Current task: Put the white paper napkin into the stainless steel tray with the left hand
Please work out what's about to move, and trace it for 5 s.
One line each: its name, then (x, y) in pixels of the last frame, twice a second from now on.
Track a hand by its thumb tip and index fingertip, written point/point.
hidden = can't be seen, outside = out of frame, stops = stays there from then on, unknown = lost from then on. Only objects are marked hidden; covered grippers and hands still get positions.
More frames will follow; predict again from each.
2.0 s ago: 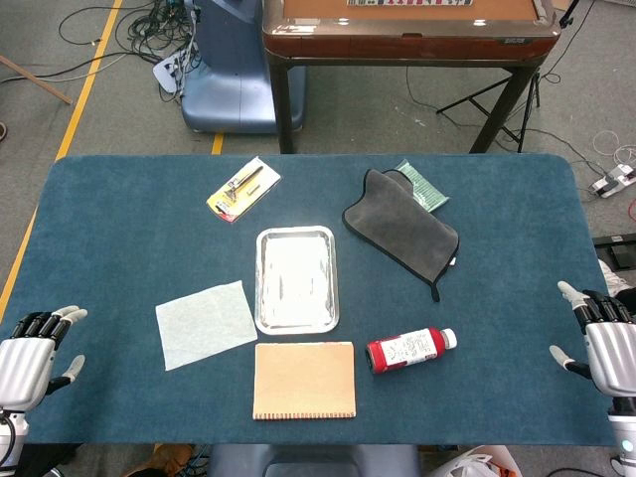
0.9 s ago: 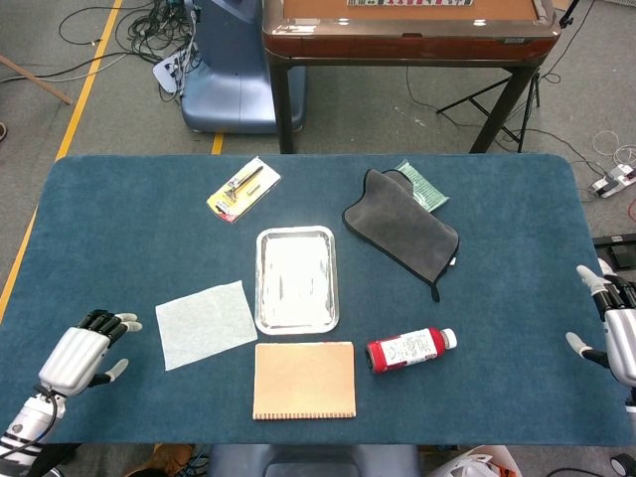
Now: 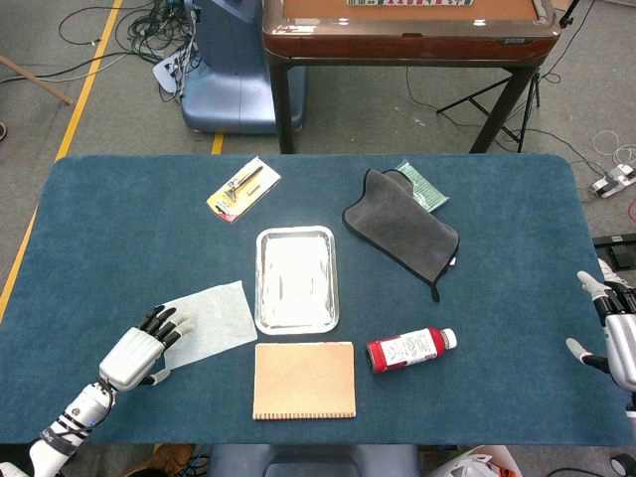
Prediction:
white paper napkin: (205, 324) (205, 324) (205, 324) (206, 323) (205, 321) (211, 318) (213, 317) (206, 312) (204, 293) (259, 283) (290, 290)
left robot hand: (168, 372)/(193, 327) (165, 374)/(188, 329) (167, 373)/(190, 329) (168, 371)/(188, 327) (168, 363)/(185, 324) (180, 354)/(189, 326) (187, 346)/(194, 330) (184, 332)/(187, 321) (186, 310)/(186, 301) (235, 307)/(237, 297) (276, 320)/(282, 308)
right robot hand: (567, 340)/(579, 273) (569, 342)/(581, 275) (571, 344)/(583, 276) (572, 344)/(585, 277) (575, 346)/(589, 279) (577, 347)/(592, 280) (578, 348)/(594, 282) (576, 348)/(591, 282) (575, 349)/(590, 282) (579, 352)/(595, 286) (582, 354)/(599, 288)

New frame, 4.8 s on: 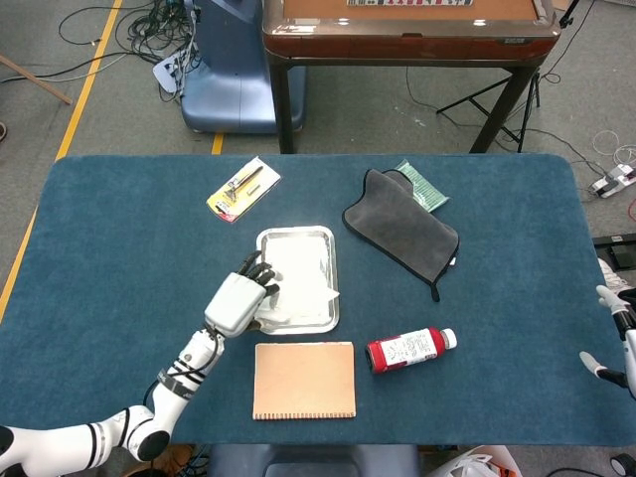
white paper napkin: (289, 291) (291, 288) (292, 286) (292, 285) (291, 284) (291, 284) (286, 283) (277, 283) stops
left robot hand: (268, 318)/(272, 307) (288, 322)/(297, 310) (291, 316)/(305, 297) (290, 306)/(314, 279) (301, 301)/(326, 274) (312, 298)/(331, 275) (309, 292)/(326, 271) (300, 284)/(313, 262) (292, 281)/(304, 260) (248, 293)/(261, 273) (226, 302)/(238, 287)

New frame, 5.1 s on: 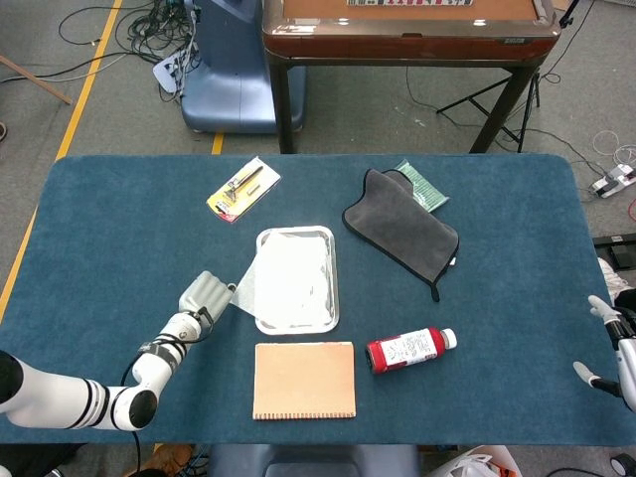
white paper napkin: (273, 282) (277, 280) (286, 278) (293, 278) (294, 279) stops
left robot hand: (224, 303)/(235, 289) (228, 311)/(240, 298) (238, 317)/(251, 305) (248, 322)/(261, 312) (253, 321)/(266, 312) (263, 328)/(278, 322) (269, 333)/(284, 325) (274, 336)/(289, 327) (231, 319)/(258, 280) (168, 320)/(184, 271) (115, 334)/(118, 282)
right robot hand: (575, 363)/(590, 297) (578, 365)/(594, 299) (578, 364)/(594, 298) (579, 365)/(596, 299) (581, 366)/(598, 300) (581, 366)/(598, 301) (584, 367)/(602, 302) (586, 368)/(604, 301) (580, 363)/(595, 296) (572, 356)/(581, 289) (563, 351)/(568, 284)

